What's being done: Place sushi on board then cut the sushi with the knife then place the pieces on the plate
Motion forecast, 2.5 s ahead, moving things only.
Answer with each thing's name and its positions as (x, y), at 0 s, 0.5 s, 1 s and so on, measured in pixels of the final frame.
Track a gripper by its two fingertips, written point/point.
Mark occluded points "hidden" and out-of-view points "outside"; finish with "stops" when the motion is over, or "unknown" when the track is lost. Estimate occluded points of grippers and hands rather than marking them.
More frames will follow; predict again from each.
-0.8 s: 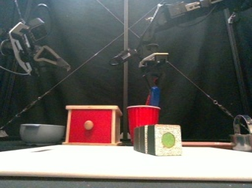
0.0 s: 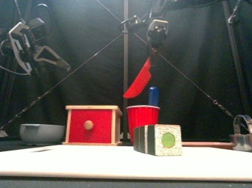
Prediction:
red plastic knife: (143, 75) (143, 47) (146, 46) (147, 54) (146, 65) (143, 74)
robot's left gripper: (61, 71)/(61, 71) (65, 65)/(65, 65) (71, 51)/(71, 51) (79, 48)/(75, 37) (90, 57)/(85, 41) (97, 72)/(94, 57)
robot's right gripper: (148, 65)/(147, 65) (156, 38)/(156, 40) (167, 40)/(166, 42) (172, 50)/(171, 52) (171, 57)/(170, 58) (169, 66)/(168, 68)

